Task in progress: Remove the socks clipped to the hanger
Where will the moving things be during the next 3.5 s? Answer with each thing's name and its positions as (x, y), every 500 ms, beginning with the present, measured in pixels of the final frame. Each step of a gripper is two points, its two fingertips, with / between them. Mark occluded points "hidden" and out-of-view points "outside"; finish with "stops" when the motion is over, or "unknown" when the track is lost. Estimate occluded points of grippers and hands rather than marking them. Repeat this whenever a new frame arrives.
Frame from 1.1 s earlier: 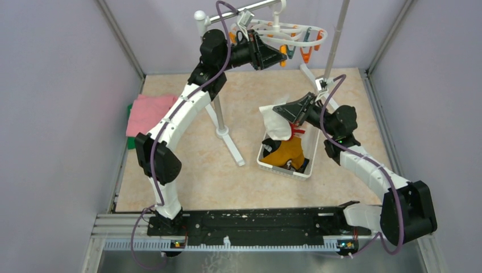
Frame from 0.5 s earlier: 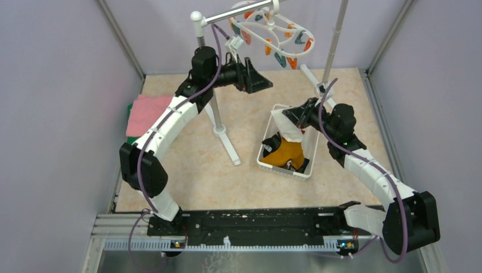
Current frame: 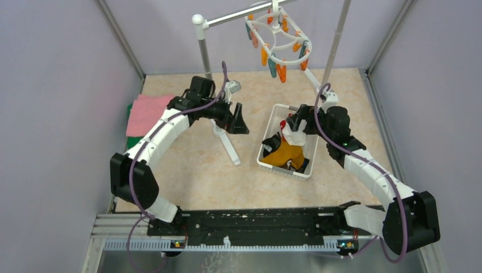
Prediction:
white clip hanger with colored pegs: (278, 40) (267, 35) (260, 31) stops
white and metal garment rack: (265, 77) (261, 73) (258, 68) stops
robot's left gripper: (237, 123)/(248, 131) (218, 116)/(232, 126) (215, 111)/(227, 120) (193, 122)/(210, 132) (192, 133)/(209, 140) (186, 141)/(204, 146) (182, 128)/(201, 131) (182, 129)/(201, 133)
robot's right gripper: (288, 118)/(306, 119) (296, 120)/(317, 122) (311, 120)/(333, 125) (334, 123)/(357, 132) (336, 133)/(358, 142) (340, 133)/(361, 143) (333, 125)/(354, 130) (330, 126)/(352, 131)

